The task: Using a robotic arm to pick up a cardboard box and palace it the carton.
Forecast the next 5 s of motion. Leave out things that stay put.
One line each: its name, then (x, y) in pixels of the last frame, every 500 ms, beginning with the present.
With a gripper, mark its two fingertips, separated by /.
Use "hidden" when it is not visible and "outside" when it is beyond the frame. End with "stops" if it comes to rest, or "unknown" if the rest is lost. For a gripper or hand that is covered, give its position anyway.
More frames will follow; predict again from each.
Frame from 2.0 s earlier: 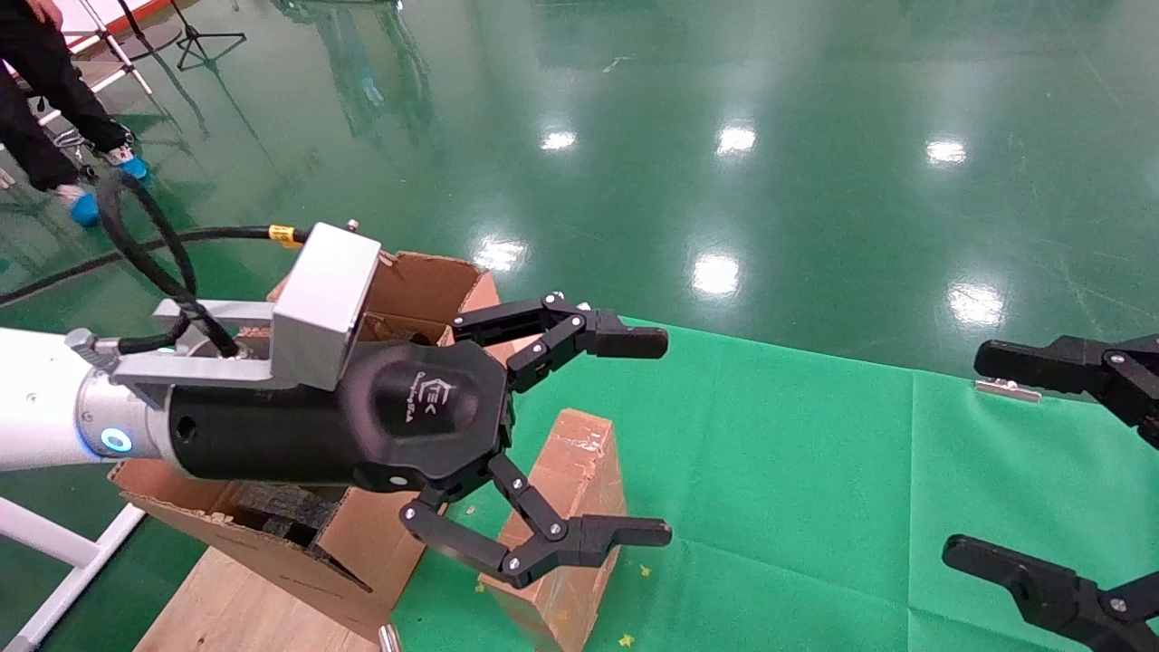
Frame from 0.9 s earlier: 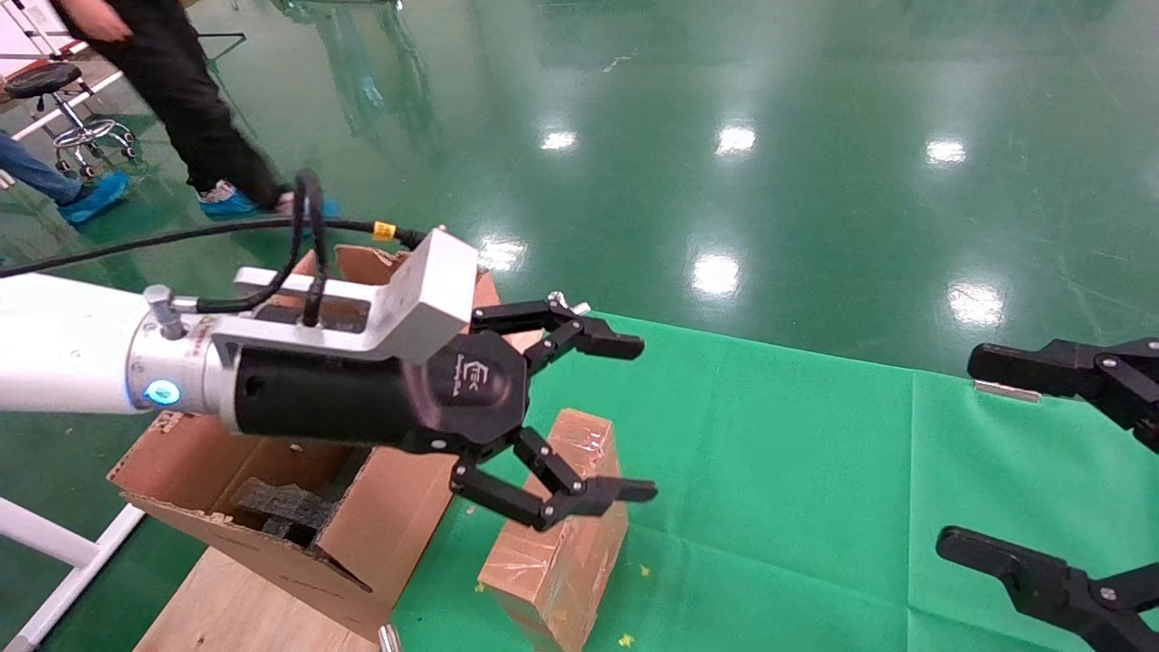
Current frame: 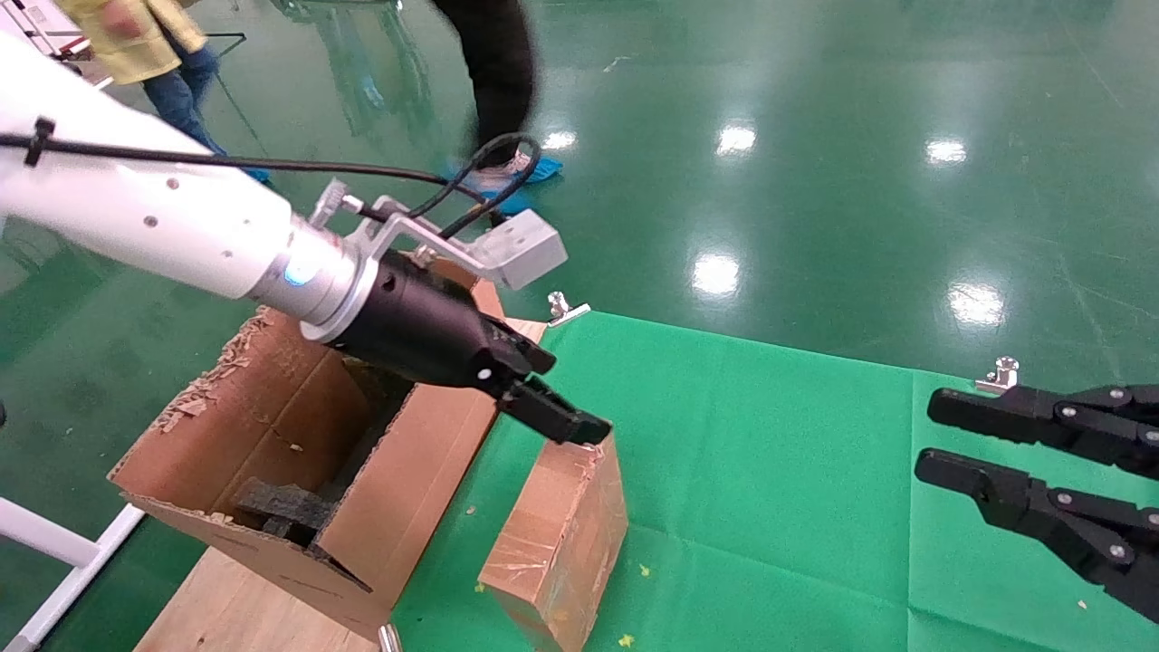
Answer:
small taped cardboard box: (558, 529) (558, 529) (558, 529) (558, 529) (561, 509) (571, 461) (469, 430) (340, 403) (241, 387) (260, 409) (275, 427)
robot's left gripper: (607, 448)/(571, 385) (593, 499)/(544, 446) (607, 523)/(559, 466) (610, 526)/(562, 469) (607, 522)/(568, 475) (596, 436)/(575, 413) (399, 184)/(386, 174) (273, 273)/(262, 267) (254, 342)/(244, 337) (268, 389)/(258, 384) (280, 404)/(270, 399)
robot's right gripper: (1108, 528)/(1119, 453) (1104, 497)/(1107, 478) (1104, 491)/(1105, 482) (1104, 495)/(1107, 478) (1108, 527)/(1119, 453) (1133, 577)/(1151, 426) (1156, 608)/outside stops

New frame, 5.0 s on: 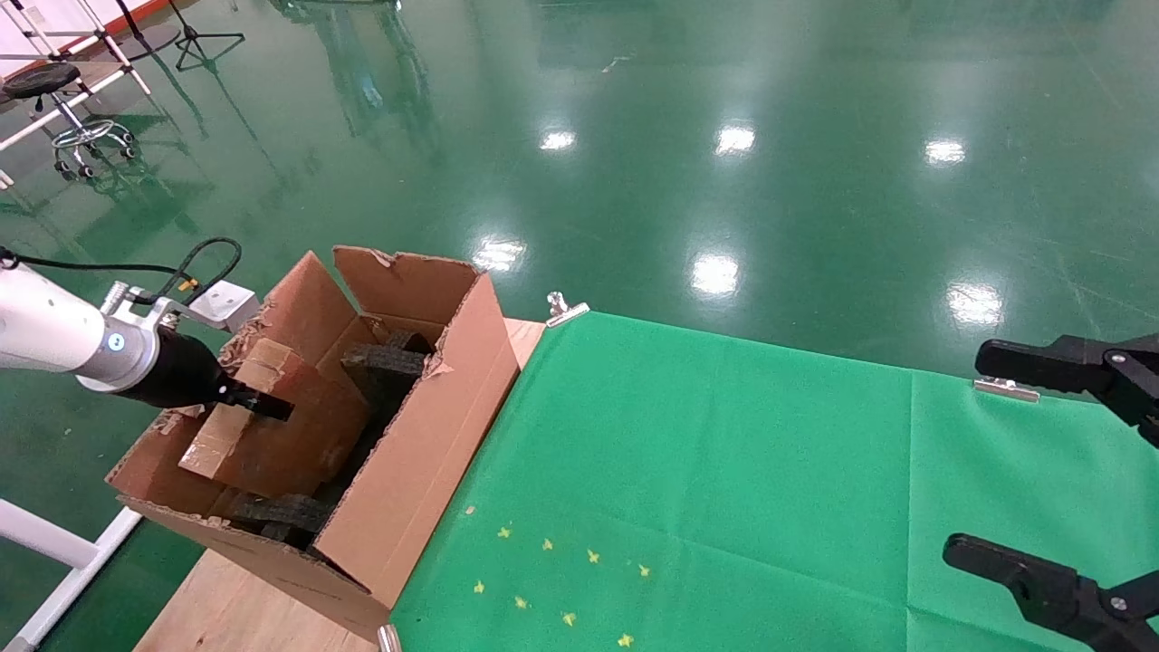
small taped cardboard box: (275, 427) (327, 438) (338, 456) (339, 460) (339, 460) (339, 460) (339, 460) (339, 460) hidden hidden hidden
robot's left gripper: (280, 404)/(270, 399) (283, 407)/(263, 396) (321, 336)/(283, 312) (359, 263)/(315, 226) (456, 287)/(420, 244) (551, 324)/(522, 267) (622, 382)/(603, 296) (659, 494)/(656, 348) (660, 538)/(663, 368) (660, 523)/(661, 361) (660, 519)/(660, 359)

